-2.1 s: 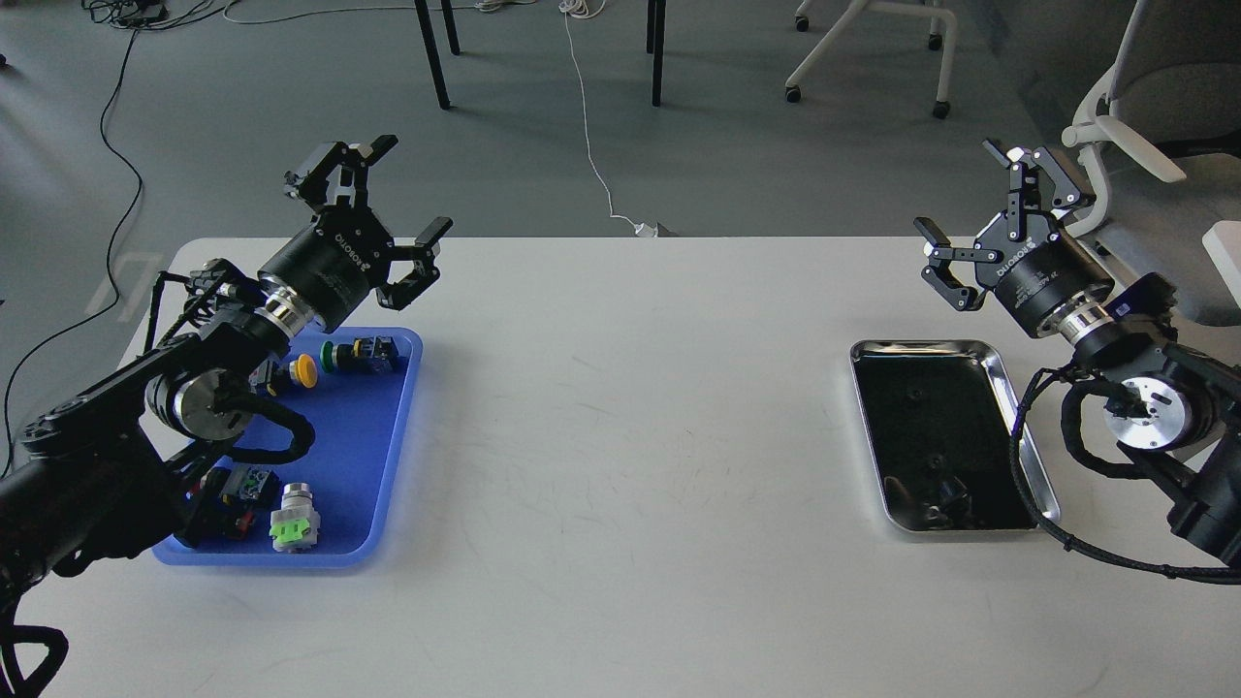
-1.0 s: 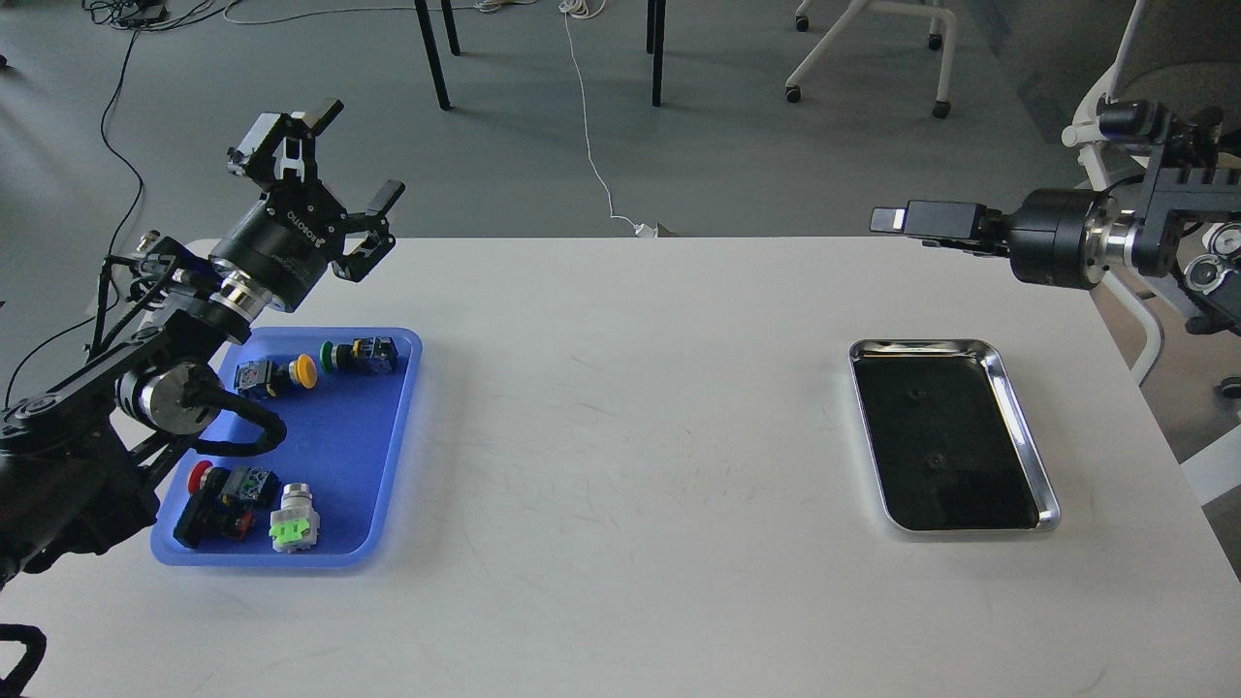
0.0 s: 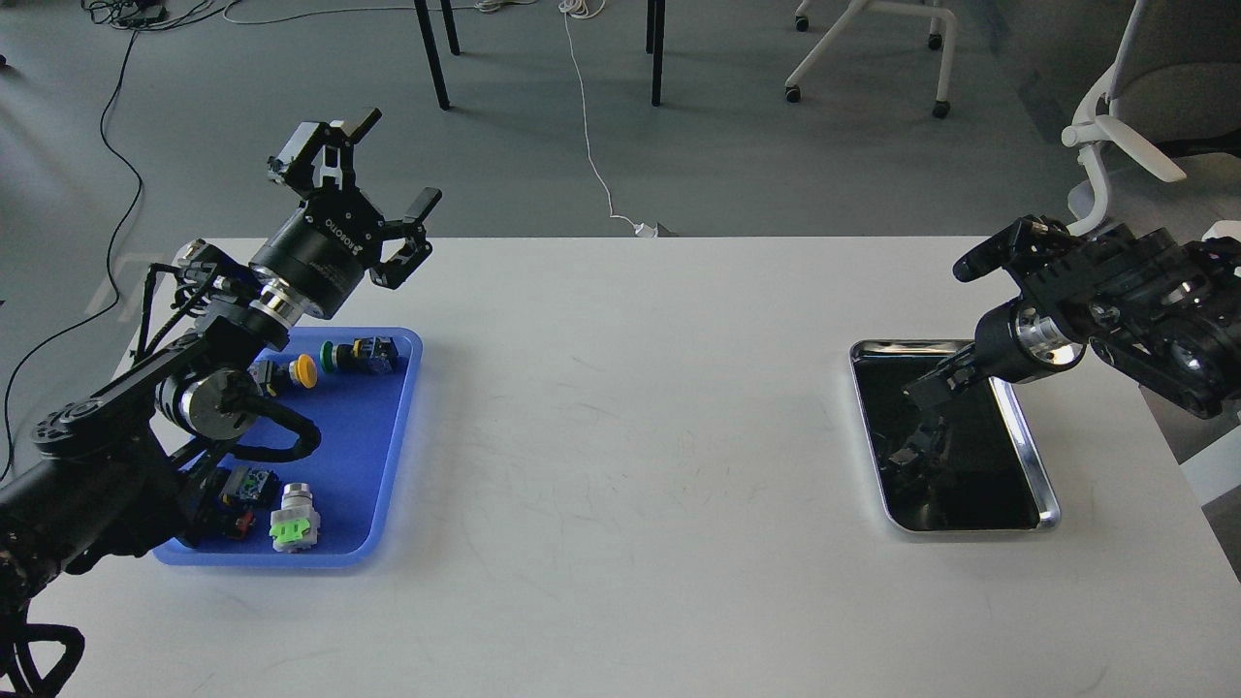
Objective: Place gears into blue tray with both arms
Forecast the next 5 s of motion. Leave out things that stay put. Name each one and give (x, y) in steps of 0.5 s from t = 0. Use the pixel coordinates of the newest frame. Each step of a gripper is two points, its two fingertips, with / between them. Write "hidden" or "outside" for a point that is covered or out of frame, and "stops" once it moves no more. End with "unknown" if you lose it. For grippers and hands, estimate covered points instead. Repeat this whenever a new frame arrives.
small black gear: hidden hidden hidden hidden hidden hidden (894, 337) (757, 369) (645, 451) (639, 471) (636, 471)
robot's left gripper: (378, 113)/(438, 187) (378, 113)/(438, 187) (374, 112)/(435, 186) (368, 108)/(429, 182) (360, 104)/(422, 179) (359, 104)/(421, 179) (359, 103)/(421, 178) (363, 100)/(425, 176) (345, 95)/(409, 171) stops
robot's right gripper: (913, 400)/(960, 370) (905, 410)/(948, 385) (888, 415)/(929, 391) (891, 412)/(925, 391) (903, 415)/(918, 406) (902, 411)/(910, 406) (895, 343)/(903, 337) (721, 373)/(727, 366) (644, 466)/(650, 457) (648, 483)/(657, 469) (628, 487)/(667, 436)

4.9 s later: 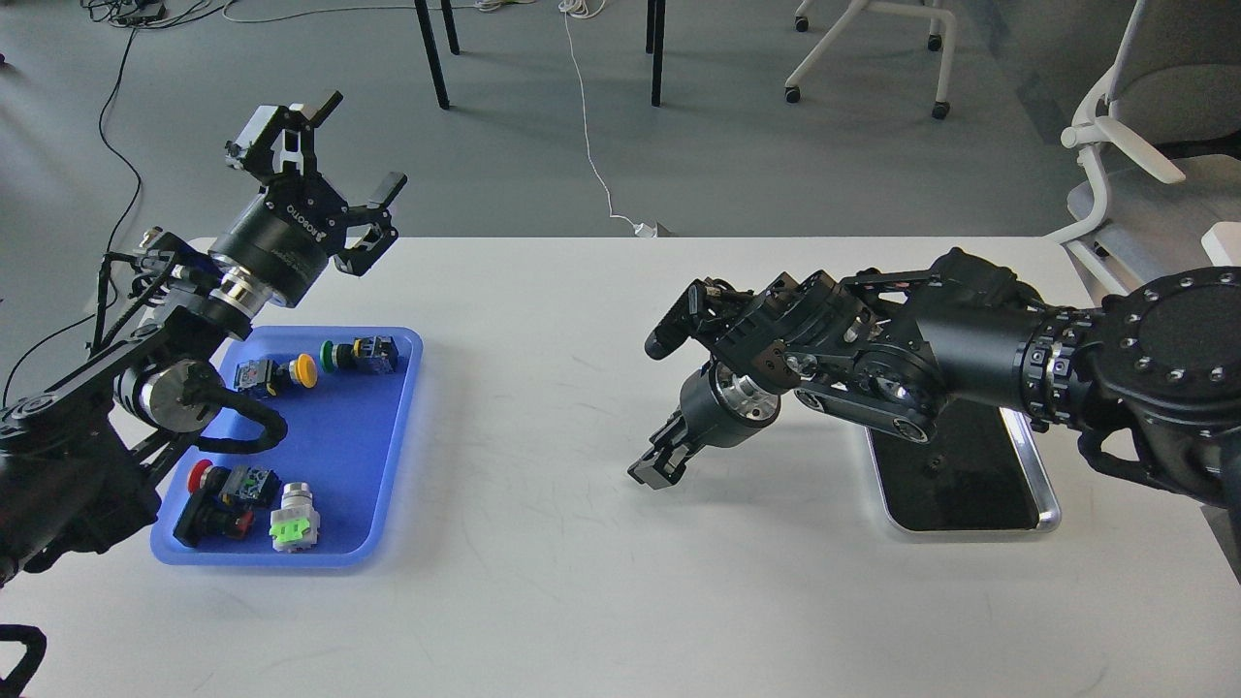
small black gear: (636, 471) (636, 471) (636, 471) (636, 471) (636, 471) (636, 471) (636, 471) (636, 471) (619, 385) (384, 373) (303, 418)
robot's left gripper: (339, 95)/(403, 172) (355, 105)/(409, 183) (527, 182)/(530, 243) (673, 410)/(633, 349) (675, 490)/(644, 423) (655, 497)/(629, 443) (651, 492)/(634, 455) (647, 475)/(644, 469) (626, 387)/(622, 379) (398, 370)/(392, 362) (309, 426)/(302, 417)
robot's right gripper: (637, 491)/(673, 439) (643, 312)/(694, 323) (934, 156)/(887, 230) (1001, 191)/(939, 256) (1019, 191)/(956, 255) (1020, 191)/(957, 255) (1020, 191)/(957, 256) (1019, 192)/(956, 256) (1019, 191)/(956, 256) (1013, 189)/(950, 253) (1011, 185)/(948, 250)

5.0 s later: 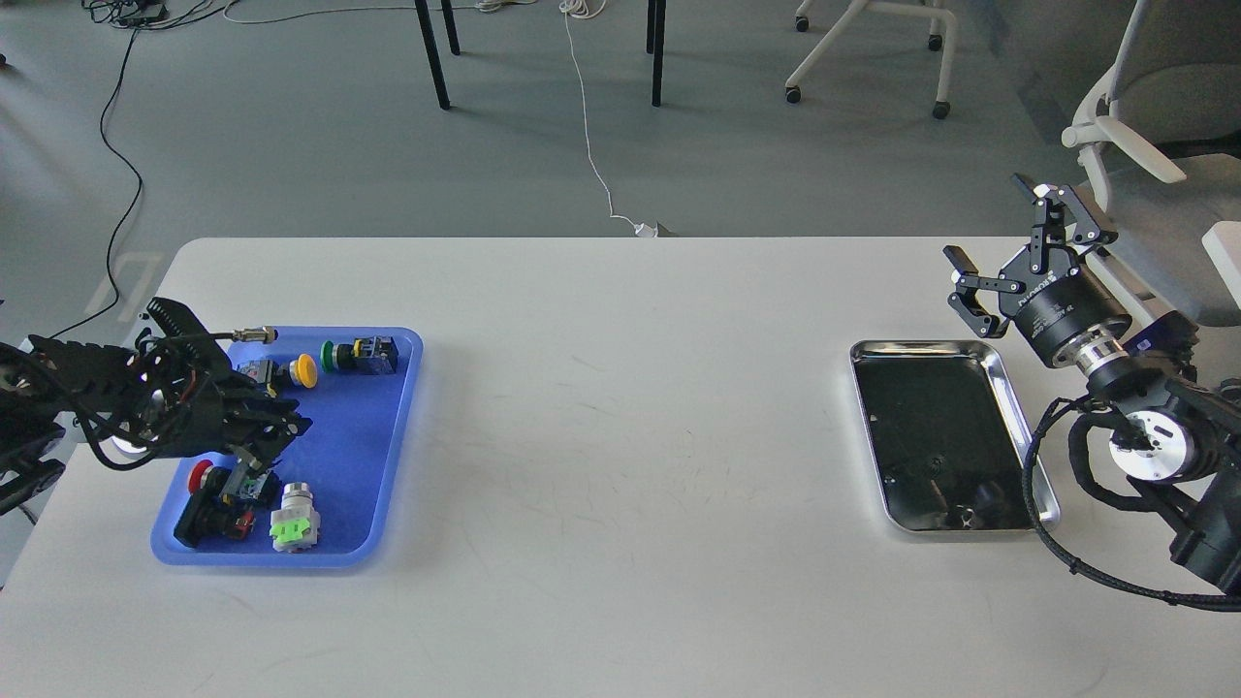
robot's left gripper: (306, 429)/(299, 419) (301, 450)/(262, 405) (388, 319)/(336, 281) (469, 158)/(481, 223) (382, 169)/(428, 240) (380, 172)/(426, 243) (381, 170)/(427, 241) (381, 169)/(427, 242) (379, 169)/(426, 241) (372, 162)/(420, 235) (371, 161)/(419, 233)
robot's right gripper: (1011, 185)/(948, 250) (1012, 186)/(949, 251) (1011, 185)/(948, 251) (997, 185)/(935, 252) (903, 237)/(886, 305) (894, 379)/(948, 352) (949, 469)/(989, 419) (939, 485)/(968, 448) (924, 486)/(948, 455) (921, 486)/(935, 468) (922, 488)/(932, 474)

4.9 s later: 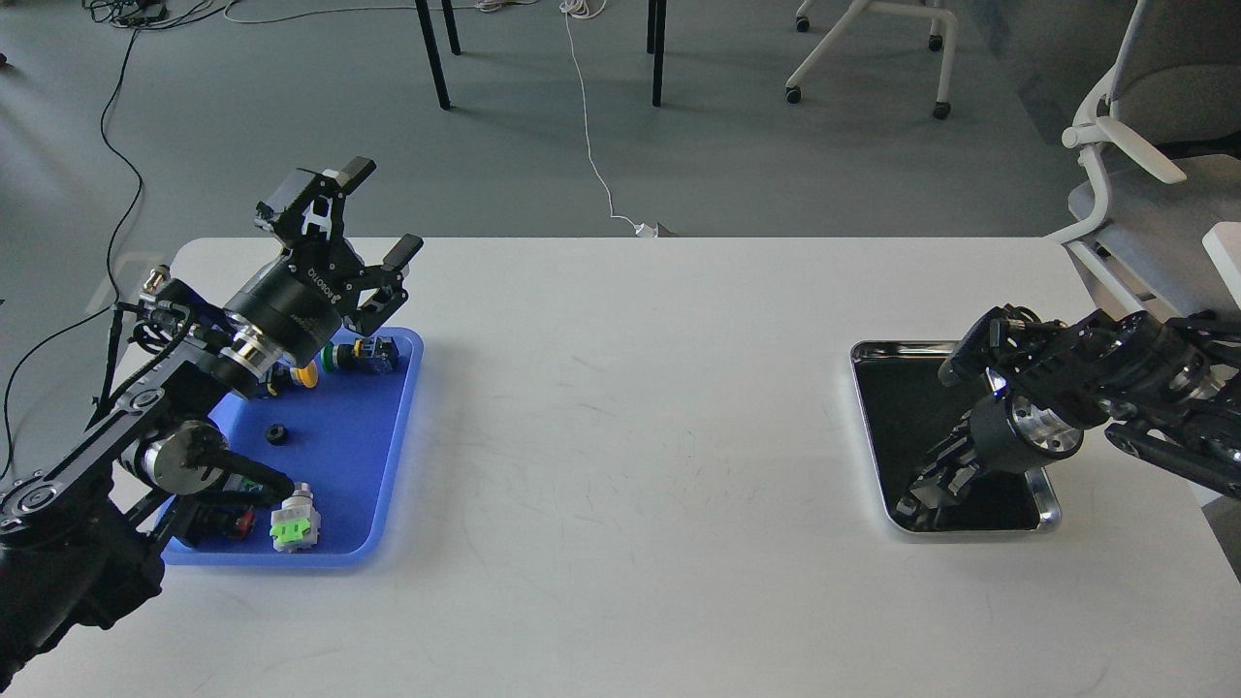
small black gear: hidden (929, 448) (796, 400) (674, 434) (644, 472) stops
robot's left gripper: (371, 161)/(419, 233) (372, 161)/(420, 234) (375, 158)/(424, 231) (365, 155)/(414, 228) (361, 154)/(411, 226) (362, 154)/(412, 227) (356, 151)/(407, 223) (447, 163)/(473, 226) (651, 457)/(612, 398) (679, 487)/(654, 431) (660, 497)/(642, 455)
robot's right gripper: (922, 488)/(933, 474) (930, 453)/(940, 439) (795, 396)/(805, 382) (667, 434)/(677, 420) (651, 476)/(661, 462) (641, 496)/(669, 459) (641, 409)/(691, 385) (822, 197)/(811, 268) (1004, 206)/(941, 271) (1026, 216)/(962, 280) (1031, 214)/(966, 279)

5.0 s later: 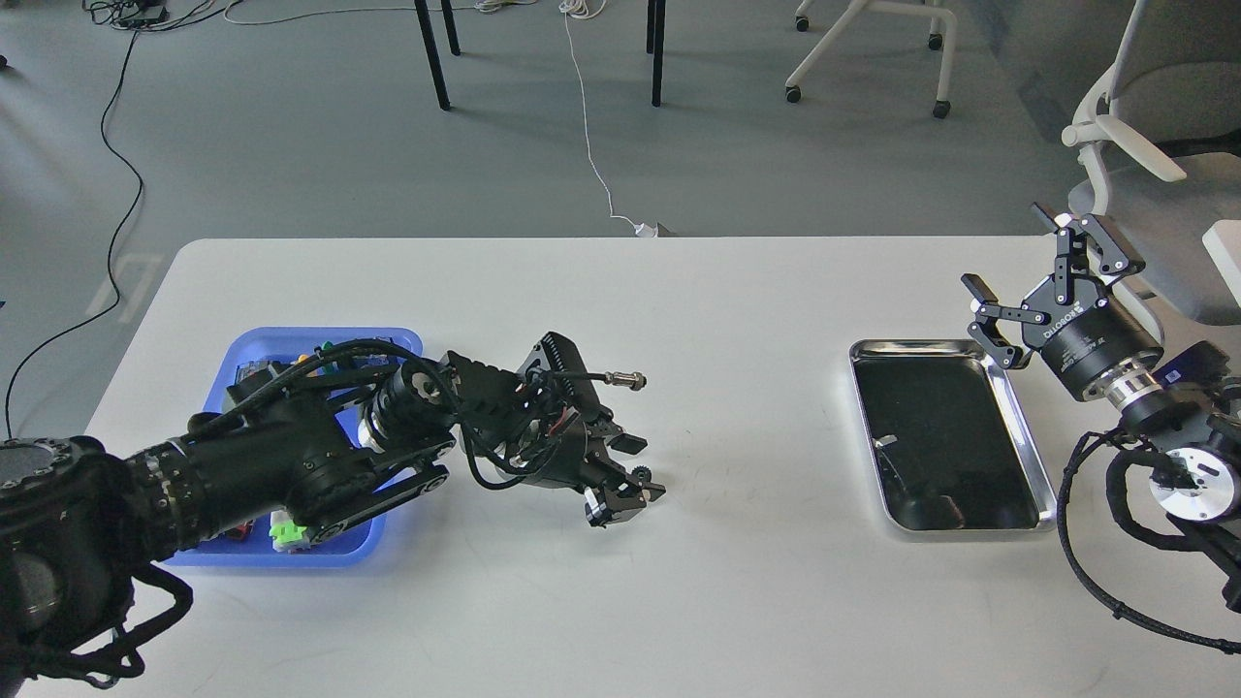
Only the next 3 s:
small black gear: (642, 477) (642, 477) (646, 462) (488, 356) (350, 419) (315, 432) (312, 432)
robot's left gripper: (660, 497)/(642, 456) (646, 488)/(639, 474) (652, 469)/(647, 459) (489, 366)/(483, 354) (341, 436)/(330, 422) (332, 447)/(302, 413) (420, 329)/(367, 309)

